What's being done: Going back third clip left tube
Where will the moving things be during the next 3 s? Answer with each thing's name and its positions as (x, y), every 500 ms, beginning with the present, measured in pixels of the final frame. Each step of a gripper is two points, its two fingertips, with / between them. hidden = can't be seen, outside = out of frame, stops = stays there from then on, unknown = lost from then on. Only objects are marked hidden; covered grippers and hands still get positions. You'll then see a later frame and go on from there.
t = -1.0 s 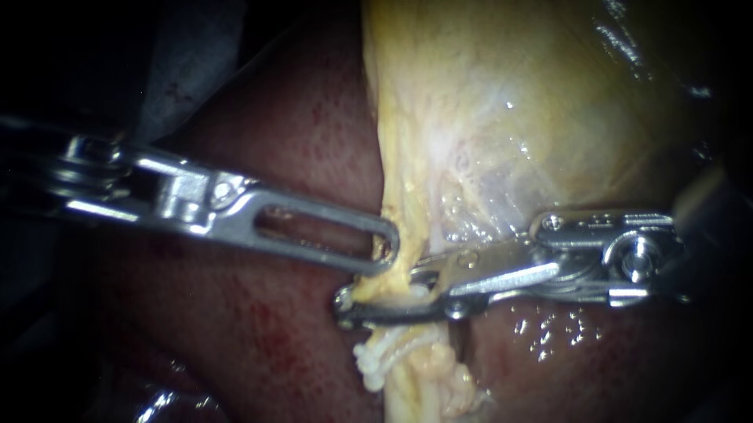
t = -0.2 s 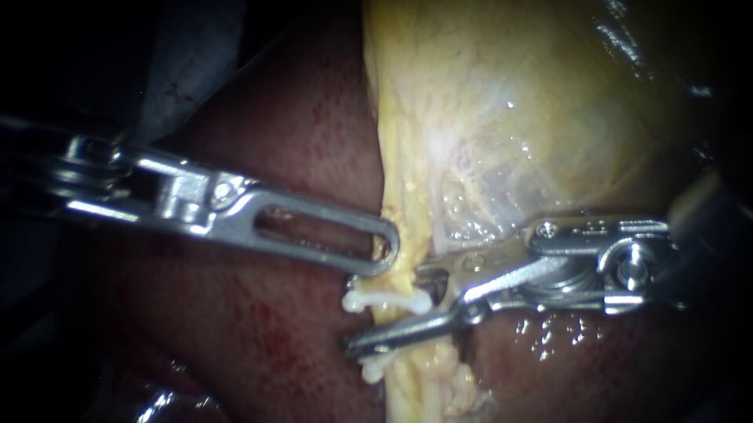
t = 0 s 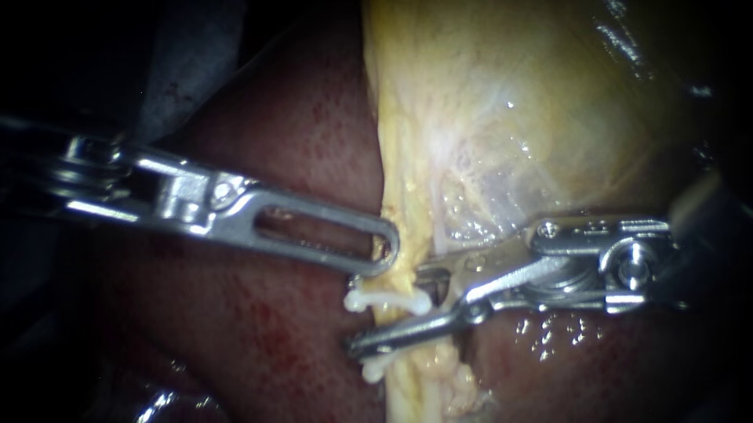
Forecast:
right gripper: (352, 282)/(349, 347) (349, 280)/(345, 345) (334, 278)/(326, 348) (381, 266)/(380, 331) (459, 249)/(462, 321) (551, 196)/(565, 271) (562, 189)/(579, 263)

